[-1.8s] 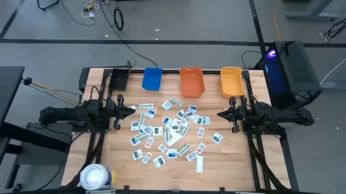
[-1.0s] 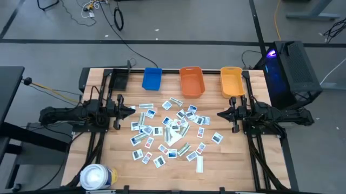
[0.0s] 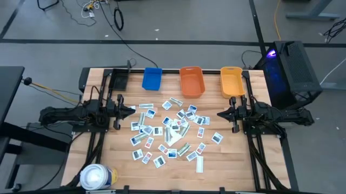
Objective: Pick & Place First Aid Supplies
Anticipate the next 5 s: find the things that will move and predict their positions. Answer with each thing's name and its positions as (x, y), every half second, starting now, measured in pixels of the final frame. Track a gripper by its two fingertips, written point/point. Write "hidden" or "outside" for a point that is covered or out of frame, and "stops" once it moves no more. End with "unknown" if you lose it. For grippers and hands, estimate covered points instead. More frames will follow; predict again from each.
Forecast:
robot's right gripper: (217, 115)/(217, 114) (217, 115)/(217, 114) (218, 114)/(218, 114) (239, 104)/(239, 103) (255, 81)/(255, 81) (253, 68)/(253, 68) (239, 62)/(239, 62) (210, 77)/(210, 76) (196, 97)/(196, 96) (195, 108)/(195, 108) (199, 116)/(199, 116)

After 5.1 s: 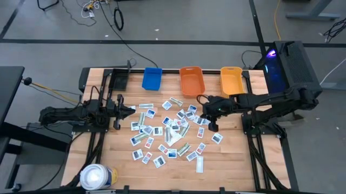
robot's right gripper: (201, 118)/(201, 118) (210, 130)/(210, 126) (212, 143)/(207, 138) (212, 141)/(207, 136) (217, 140)/(212, 135) (214, 141)/(209, 137) (215, 140)/(210, 136) (218, 142)/(212, 138) (218, 141)/(212, 137) (218, 141)/(215, 139) (217, 140)/(216, 139)

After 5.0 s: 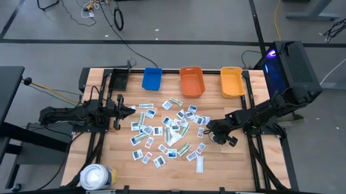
white and blue square packet: (216, 137) (213, 136) (200, 122) (192, 89) (193, 79) (191, 83) (189, 89) (188, 92) stops
robot's right gripper: (217, 140)/(216, 139) (213, 137)/(213, 136) (200, 121)/(200, 121) (190, 89)/(190, 89) (191, 77)/(191, 77) (191, 79)/(191, 79) (188, 82)/(192, 78) (186, 89)/(189, 83) (191, 103)/(191, 95) (199, 126)/(196, 118) (202, 137)/(198, 129)

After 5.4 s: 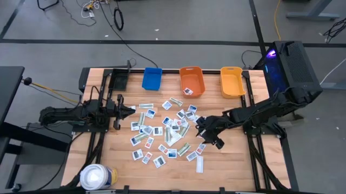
robot's right gripper: (202, 143)/(196, 136) (201, 148)/(195, 141) (208, 159)/(200, 155) (207, 160)/(199, 157) (204, 159)/(197, 158) (205, 161)/(198, 160) (203, 159)/(197, 158) (202, 158)/(197, 157) (202, 158)/(198, 158) (201, 158)/(201, 158) (202, 156)/(202, 156)

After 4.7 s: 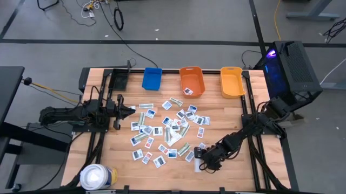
long white wrapped bandage: (198, 164) (199, 162) (199, 162) (199, 162) (199, 162) (199, 162) (199, 161) (197, 160) (197, 160) (200, 160) (198, 155)
robot's right gripper: (201, 157)/(201, 157) (201, 155)/(201, 155) (205, 162)/(200, 159) (203, 162)/(198, 156) (200, 159)/(197, 153) (199, 158)/(196, 153) (199, 157)/(196, 152) (199, 155)/(197, 152) (198, 153)/(198, 153) (200, 153)/(200, 153) (199, 149)/(199, 149)

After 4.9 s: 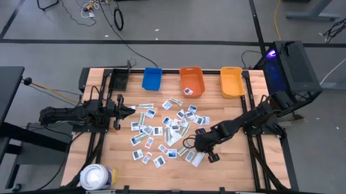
long white wrapped bandage: (199, 158) (194, 140) (192, 121) (199, 105) (207, 89) (215, 76) (226, 74) (229, 74) (231, 78) (235, 83) (235, 84)
robot's right gripper: (200, 151)/(200, 151) (195, 136)/(195, 136) (196, 114)/(196, 114) (200, 96)/(200, 96) (210, 82)/(210, 82) (220, 76)/(220, 76) (234, 76)/(234, 76) (233, 76)/(233, 76) (239, 80)/(239, 80) (240, 85)/(240, 85) (240, 86)/(240, 86)

